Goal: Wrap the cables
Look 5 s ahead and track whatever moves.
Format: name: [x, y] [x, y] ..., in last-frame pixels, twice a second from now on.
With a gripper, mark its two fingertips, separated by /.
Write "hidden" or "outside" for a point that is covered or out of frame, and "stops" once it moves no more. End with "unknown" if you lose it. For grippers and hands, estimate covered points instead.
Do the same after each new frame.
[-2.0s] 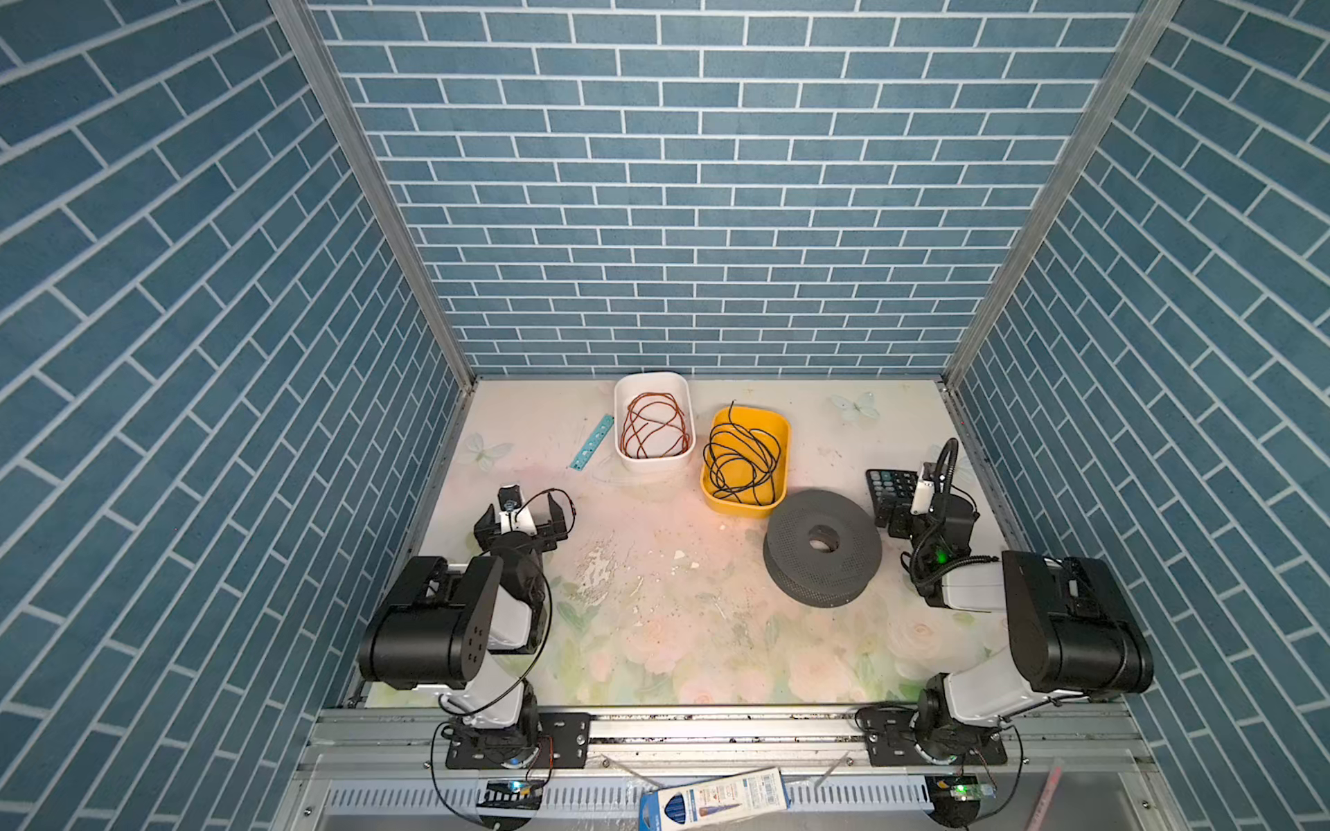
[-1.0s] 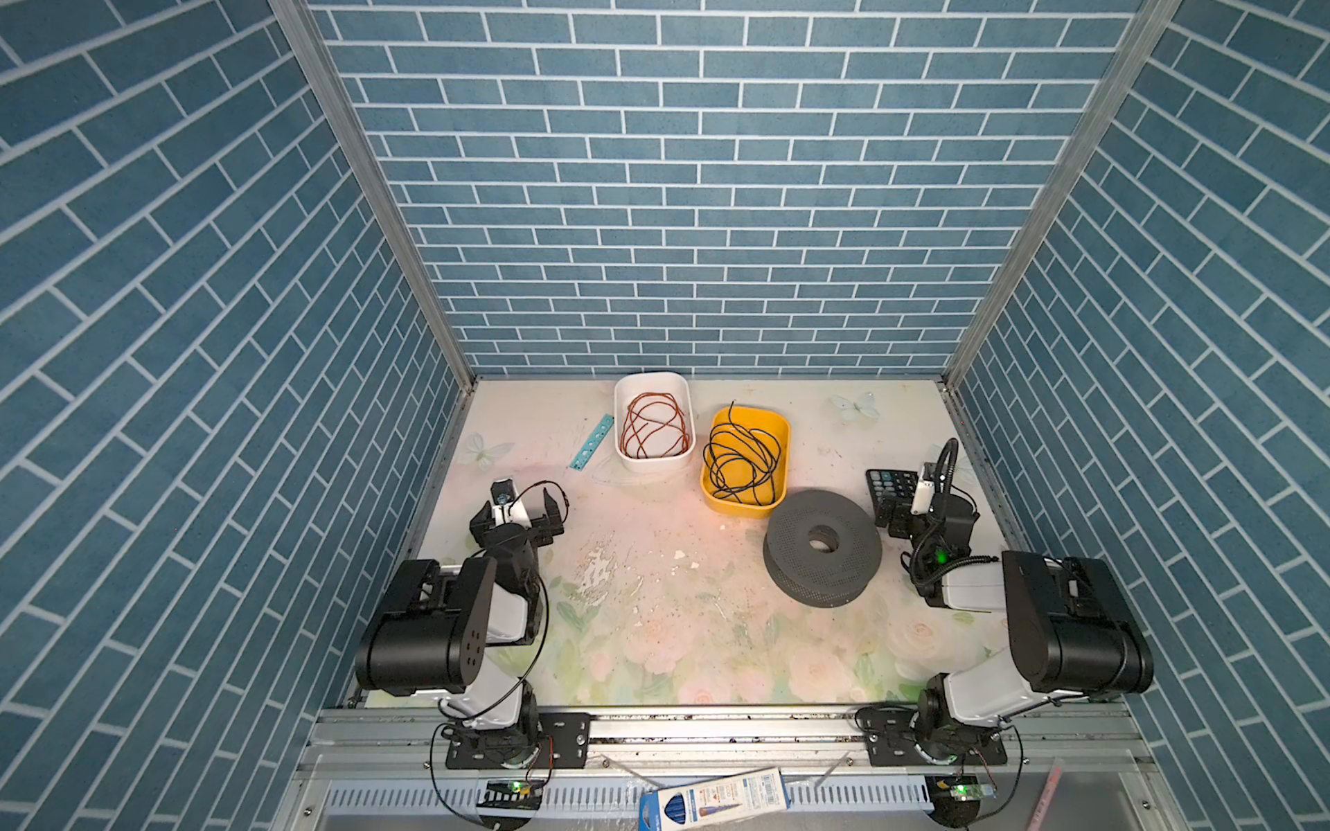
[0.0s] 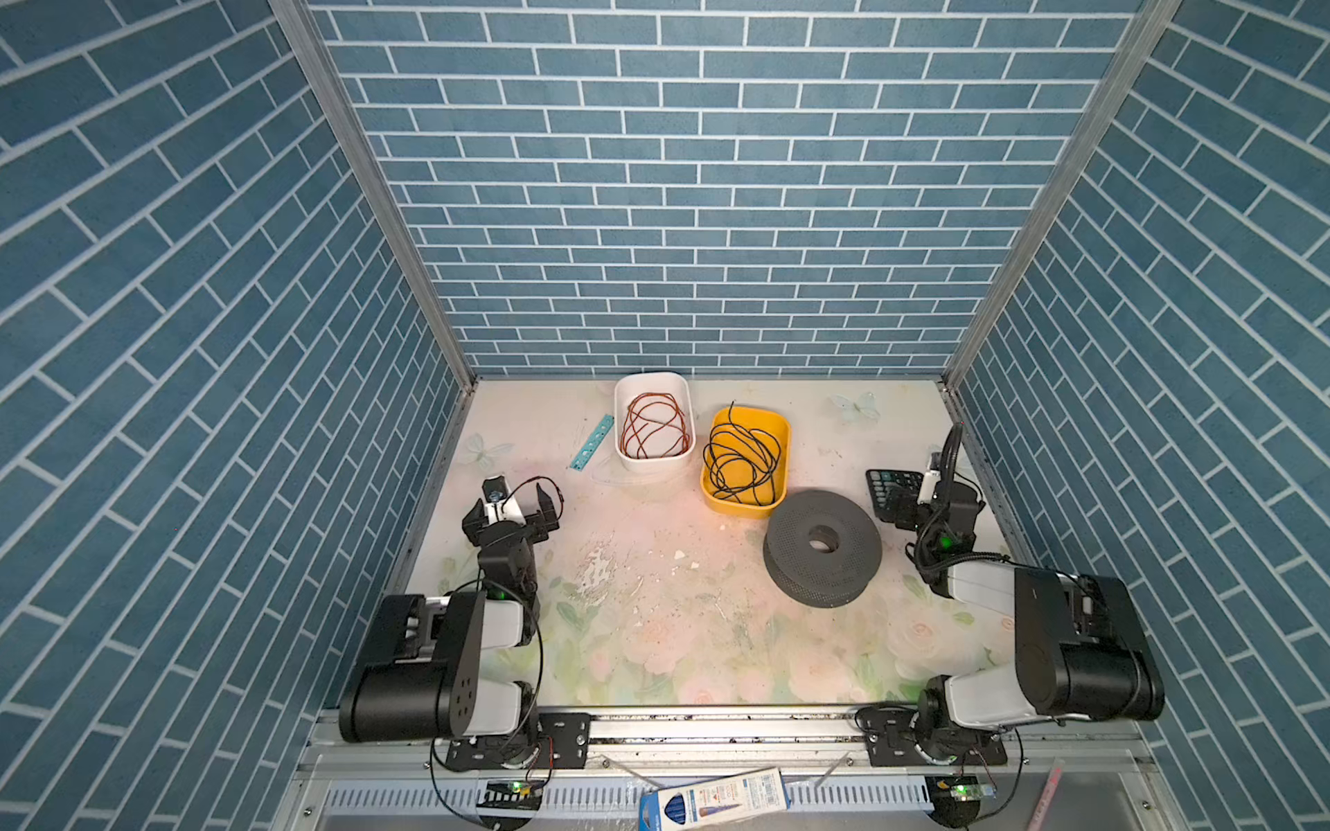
left gripper: [480, 501]/[540, 486] [534, 483]/[575, 482] [588, 465]/[610, 477] [633, 452]/[639, 474] [636, 455]/[643, 475] [639, 448]/[644, 463] [655, 437]/[657, 452] [679, 428]/[679, 448] [682, 429]/[681, 449] [679, 436]/[677, 452] [676, 444]/[675, 453]
right gripper: [904, 494]/[964, 497] [848, 472]/[886, 481] [791, 450]/[808, 465] [742, 432]/[742, 453] [720, 434]/[723, 456] [705, 429]/[710, 453] [709, 432]/[714, 457] [722, 443]/[727, 467] [728, 449]/[734, 475] [729, 451]/[736, 478] [734, 457]/[739, 484]

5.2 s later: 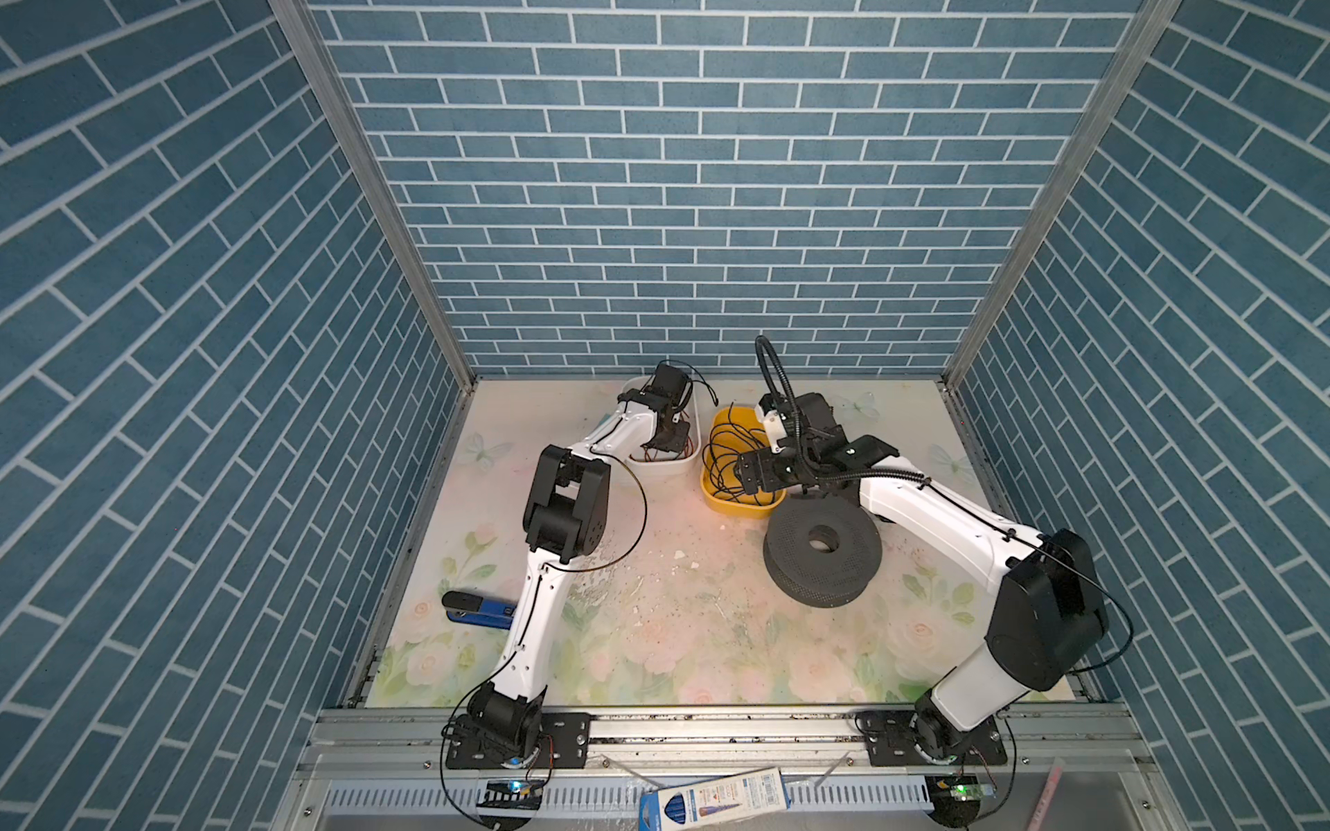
red cable: [655, 426] [662, 418] [661, 420] [661, 415] [657, 421] [652, 431] [638, 448] [613, 476] [630, 503] stops
left gripper: [675, 447]/[675, 453] [672, 399]/[675, 403] [673, 378]/[677, 381] [673, 360]/[679, 362] [666, 371]/[672, 373] [656, 391]/[662, 393] [637, 427]/[643, 429] [603, 486]/[609, 488] [605, 515]/[609, 519] [600, 536]/[604, 540] [604, 552]/[608, 556]
right gripper: [738, 461]/[742, 488] [754, 471]/[760, 499] [754, 481]/[760, 510] [720, 473]/[729, 500] [695, 452]/[707, 479] [675, 429]/[688, 456] [666, 418]/[681, 445] [673, 424]/[690, 451] [671, 467]/[692, 490] [672, 419]/[681, 439] [661, 404]/[665, 425]

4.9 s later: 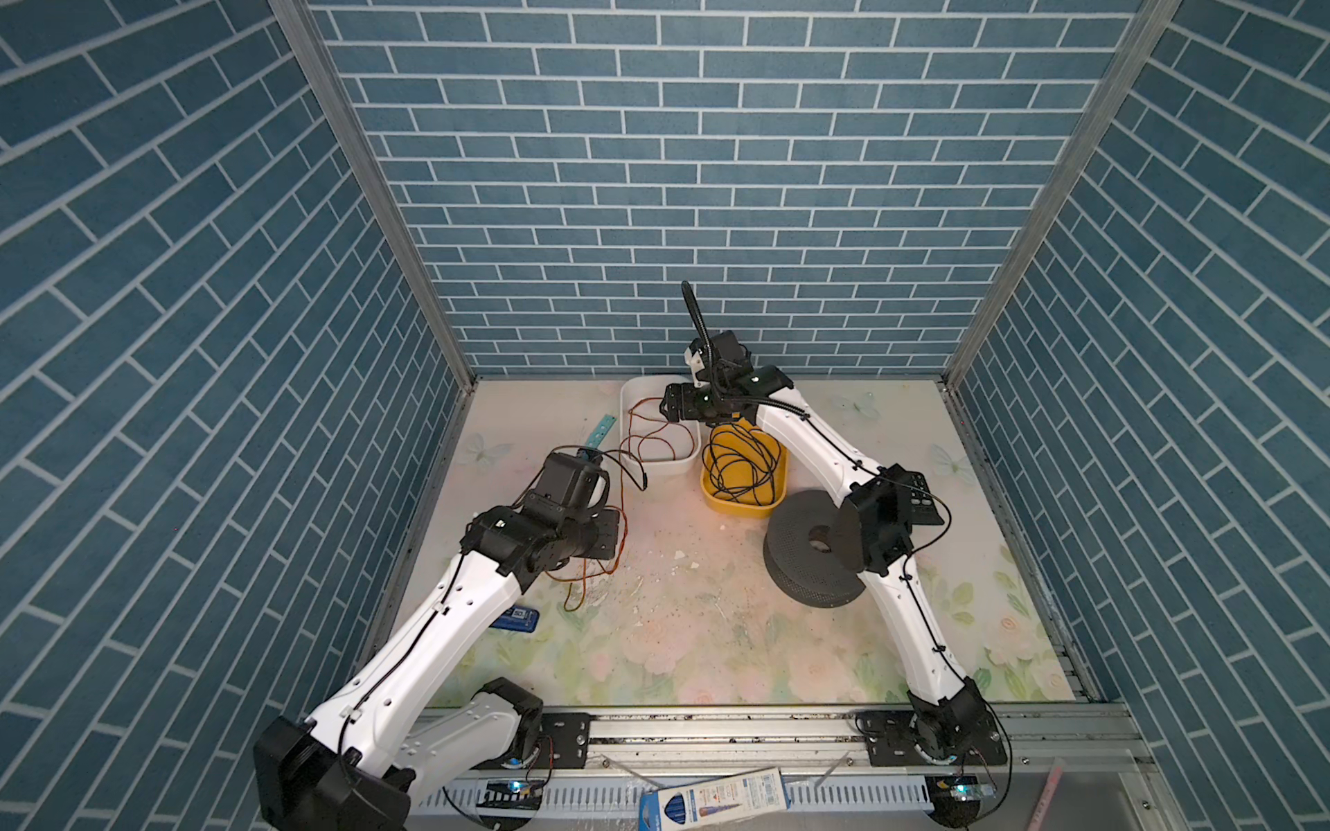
red cable: [621, 507] [621, 513] [622, 513] [624, 513] [624, 511] [622, 490] [633, 480] [663, 509] [664, 527] stops
left gripper: [603, 548]/[607, 553] [607, 563]/[611, 567] [611, 565]/[615, 570] [614, 569]/[618, 573] [615, 567]/[619, 571] [600, 544]/[604, 548] [593, 525]/[597, 529] [596, 516]/[600, 520] [595, 521]/[599, 525] [590, 539]/[595, 543] [588, 549]/[592, 553]
right gripper: [663, 399]/[667, 420] [655, 418]/[661, 438] [653, 427]/[658, 444] [658, 438]/[662, 450] [663, 436]/[665, 443] [667, 399]/[671, 406] [700, 430]/[704, 436] [726, 525]/[732, 533] [694, 528]/[714, 553] [663, 461]/[676, 484] [654, 449]/[664, 471]

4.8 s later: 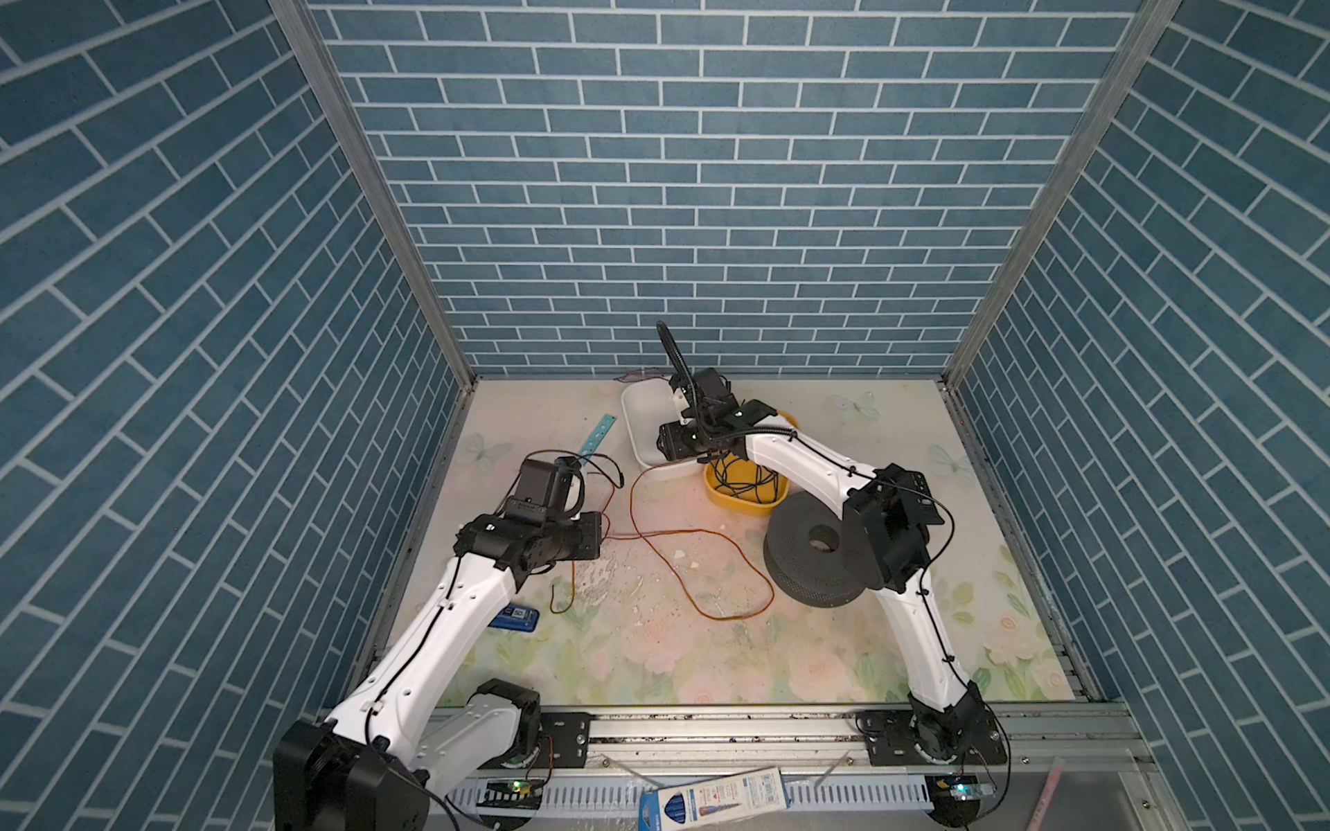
red cable: [661, 534] [661, 534] [661, 534] [658, 526] [654, 518] [654, 513] [672, 541] [665, 561] [665, 565] [673, 563] [690, 561]
right gripper: [659, 438]/[667, 459] [644, 472]/[657, 494] [625, 478]/[634, 494] [626, 459]/[633, 471] [627, 439]/[632, 448] [649, 434]/[653, 440] [726, 464]/[731, 470] [705, 524]/[711, 531] [700, 575]/[721, 593] [750, 580]/[774, 607] [830, 565]/[840, 600]

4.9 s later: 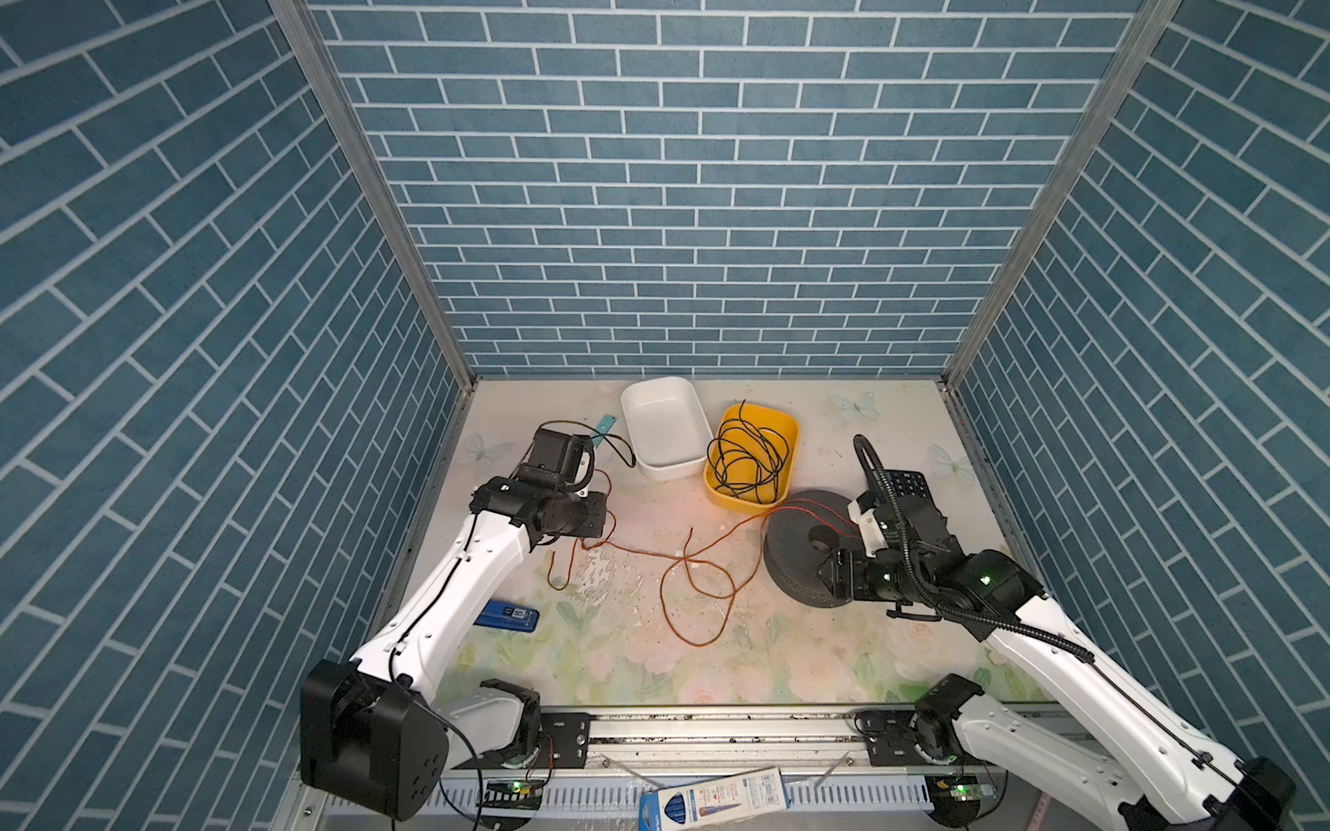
dark grey spool: [821, 546] [821, 546] [815, 542] [808, 536] [802, 531] [801, 529] [800, 527] [807, 526] [819, 527] [829, 527] [830, 526]
right gripper: [825, 565]/[835, 600] [849, 565]/[860, 597] [859, 558]/[872, 585] [866, 549]/[880, 570] [868, 540]/[885, 557] [854, 527]/[870, 549] [841, 514]/[856, 541] [843, 512]/[857, 540] [856, 517]/[869, 542] [869, 519]/[881, 543] [883, 509]/[894, 536]

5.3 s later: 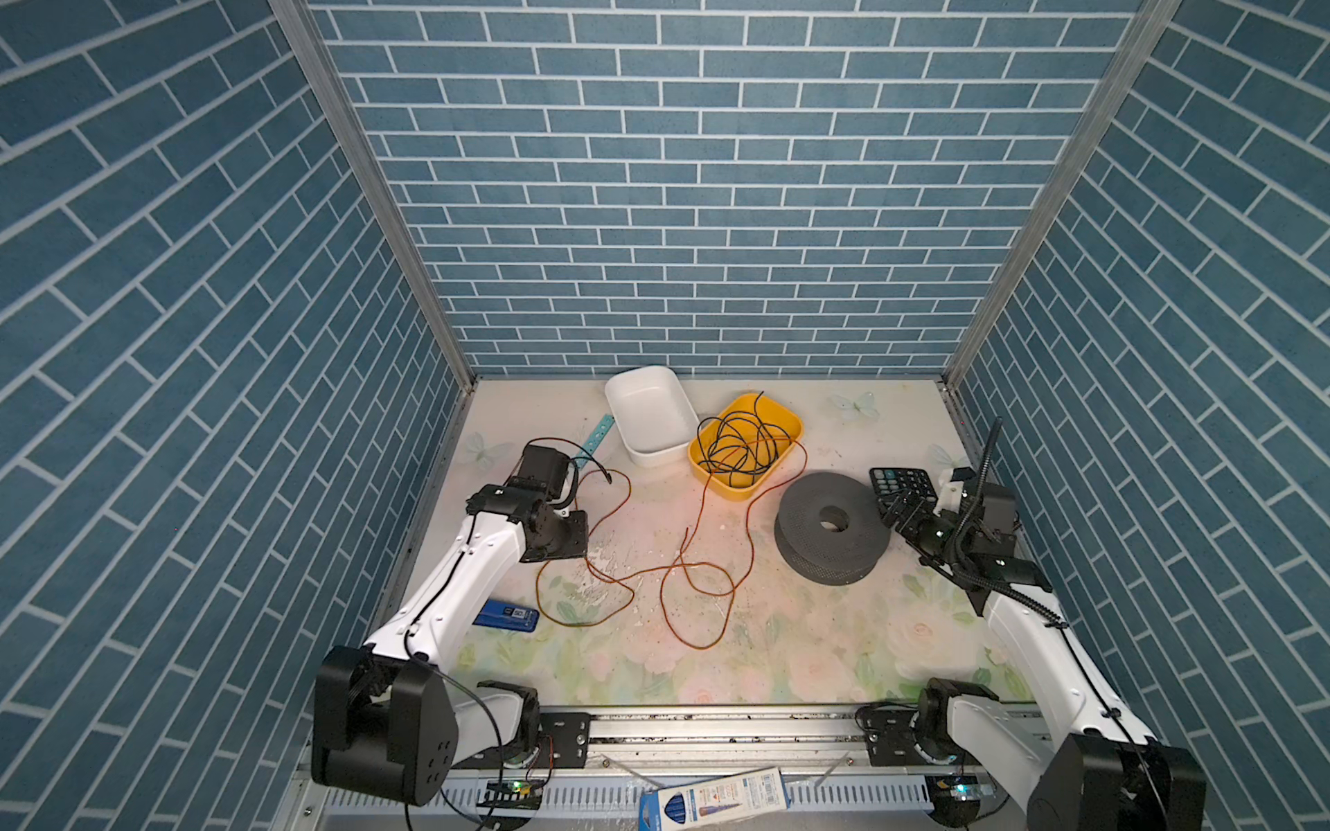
red cable: [671, 559] [671, 559] [671, 559] [671, 559] [671, 559] [673, 558] [680, 556] [699, 552] [711, 548] stops
left gripper: [572, 546]/[580, 555] [576, 565]/[586, 571] [582, 559]/[591, 569] [574, 530]/[581, 549] [569, 524]/[578, 544] [574, 523]/[582, 541] [588, 517]/[594, 533] [616, 503]/[622, 516] [636, 495]/[642, 505] [644, 487]/[648, 497] [652, 480]/[655, 489]
right gripper: [891, 503]/[902, 532] [829, 494]/[835, 526] [736, 537]/[757, 560] [658, 589]/[688, 610] [611, 620]/[643, 636] [613, 626]/[634, 637] [631, 615]/[640, 622] [663, 568]/[669, 574] [677, 513]/[683, 519] [669, 512]/[675, 518] [660, 511]/[666, 518]

